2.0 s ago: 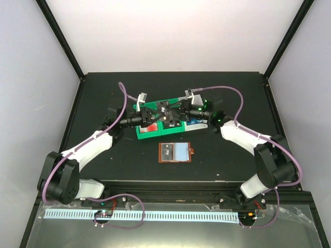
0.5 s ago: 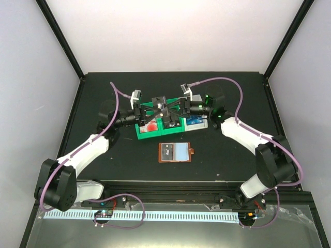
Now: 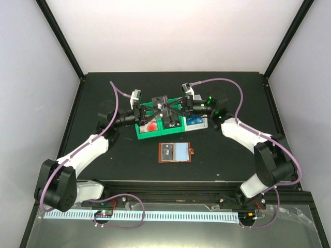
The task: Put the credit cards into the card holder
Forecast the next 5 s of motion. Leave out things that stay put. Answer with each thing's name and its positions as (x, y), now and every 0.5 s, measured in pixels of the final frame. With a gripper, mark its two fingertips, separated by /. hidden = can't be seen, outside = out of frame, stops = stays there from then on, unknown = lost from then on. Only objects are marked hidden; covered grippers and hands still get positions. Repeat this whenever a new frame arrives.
black VIP card: (158, 107) (157, 112) (162, 146) (166, 152) (168, 152) (169, 152) (169, 151) (168, 151) (171, 151) stops
black VIP card: (163, 105) (177, 96) (192, 120) (196, 143) (193, 146) (188, 148) (188, 150) (189, 150) (189, 150) (194, 148) (196, 147)
left gripper: (160, 110)/(160, 112) (157, 114)/(157, 116) (163, 148)/(163, 150) (167, 153)/(167, 155) (170, 153)/(170, 156) (171, 152)/(171, 155) (171, 152)/(171, 155) (171, 152)/(171, 155) (174, 152)/(174, 154) (176, 152)/(176, 154) (173, 152)/(173, 155)
right gripper: (168, 105)/(168, 107) (180, 95)/(180, 97) (193, 120)/(193, 122) (197, 142)/(197, 145) (194, 146)/(194, 148) (190, 148)/(190, 150) (189, 148)/(189, 151) (190, 149)/(190, 151) (190, 149)/(190, 151) (194, 147)/(194, 150) (196, 147)/(196, 149)

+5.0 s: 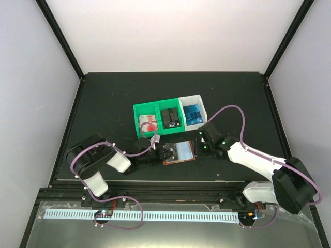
black VIP card: (196, 147) (194, 148) (193, 148) (193, 148) (192, 149) (192, 150) (191, 151) (190, 150) (188, 150) (185, 150) (189, 147)
brown leather card holder: (179, 152) (178, 152) (178, 153) (177, 154) (174, 154) (171, 154) (167, 154) (167, 154) (165, 153) stops
left gripper: (173, 152)/(173, 155) (175, 152)/(175, 154) (177, 153)/(177, 155) (178, 153)/(178, 156) (179, 153)/(179, 155) (180, 152)/(180, 155) (176, 154)/(176, 156) (172, 154)/(172, 157) (174, 153)/(174, 155) (177, 153)/(177, 155) (174, 150)/(173, 155)
right gripper: (196, 147)/(196, 149) (194, 147)/(194, 149) (193, 147)/(193, 149) (193, 147)/(193, 150) (192, 148)/(192, 151) (191, 149)/(191, 152) (190, 150)/(190, 152) (189, 149)/(189, 152) (187, 149)/(187, 152) (185, 149)/(185, 152) (188, 147)/(188, 150)

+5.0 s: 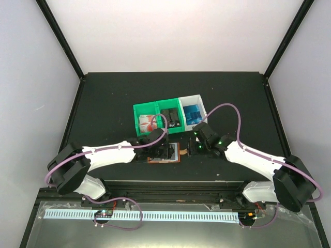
black VIP card: (189, 147) (183, 148) (181, 148) (181, 148) (181, 148) (177, 148) (173, 150) (163, 151) (166, 148) (167, 150) (165, 152)
left gripper: (174, 149)/(172, 154) (168, 148)/(166, 157) (166, 147)/(165, 157) (165, 148)/(164, 157) (164, 148)/(163, 158) (164, 148)/(163, 158) (158, 149)/(157, 159) (150, 147)/(149, 157) (149, 151)/(148, 159) (150, 154)/(149, 160) (149, 155)/(148, 160)
right gripper: (189, 147)/(189, 150) (183, 148)/(183, 150) (181, 148)/(181, 150) (181, 148)/(181, 150) (181, 148)/(181, 150) (177, 148)/(177, 151) (172, 149)/(172, 152) (163, 149)/(163, 152) (167, 147)/(167, 149) (167, 149)/(167, 151) (165, 151)/(165, 153)

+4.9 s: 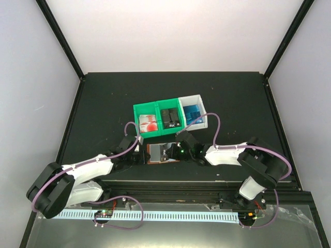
black VIP card: (165, 152) (162, 151) (161, 151) (159, 149) (157, 150) (157, 152) (157, 153) (160, 156) (159, 158) (158, 159) (157, 160)
left gripper: (149, 155)/(148, 160) (149, 155)/(148, 160) (149, 155)/(148, 160) (149, 155)/(148, 160) (148, 155)/(147, 160) (146, 153)/(145, 158) (145, 152)/(144, 158) (143, 152)/(142, 161) (149, 156)/(148, 161) (152, 157)/(151, 160) (152, 155)/(151, 159)
right gripper: (165, 151)/(165, 153) (163, 150)/(163, 153) (160, 149)/(160, 152) (157, 149)/(157, 151) (156, 149)/(156, 152) (156, 151)/(156, 153) (154, 152)/(154, 155) (158, 154)/(158, 156) (157, 155)/(158, 158) (155, 157)/(156, 160) (157, 154)/(158, 158)

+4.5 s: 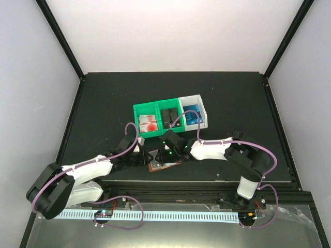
green and white card bins: (171, 116) (171, 116) (171, 116) (171, 116) (171, 116) (171, 116) (171, 114) (171, 112) stops
left gripper: (153, 157)/(152, 160) (152, 155)/(151, 158) (152, 154)/(151, 157) (148, 150)/(147, 155) (144, 147)/(143, 153) (142, 140)/(141, 147) (142, 133)/(141, 139) (143, 129)/(142, 134) (141, 129)/(141, 135) stops
right gripper: (155, 157)/(156, 160) (157, 154)/(158, 158) (158, 151)/(160, 156) (174, 133)/(176, 139) (194, 110)/(195, 118) (194, 107)/(198, 115) (189, 106)/(197, 113) (188, 112)/(197, 117) stops

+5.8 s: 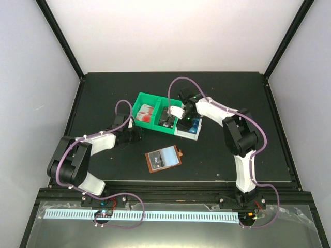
left gripper: (143, 131)/(143, 137) (145, 130)/(144, 135) (146, 130)/(145, 134) (150, 130)/(149, 135) (154, 131)/(153, 136) (161, 134)/(160, 139) (169, 135)/(167, 141) stops
right gripper: (177, 126)/(187, 131) (179, 127)/(189, 131) (182, 127)/(192, 131) (182, 124)/(192, 128) (181, 125)/(191, 128) (181, 126)/(190, 129) (182, 126)/(190, 129) (182, 127)/(191, 130) (181, 129)/(190, 132) (180, 129)/(189, 132) (183, 116)/(192, 123)

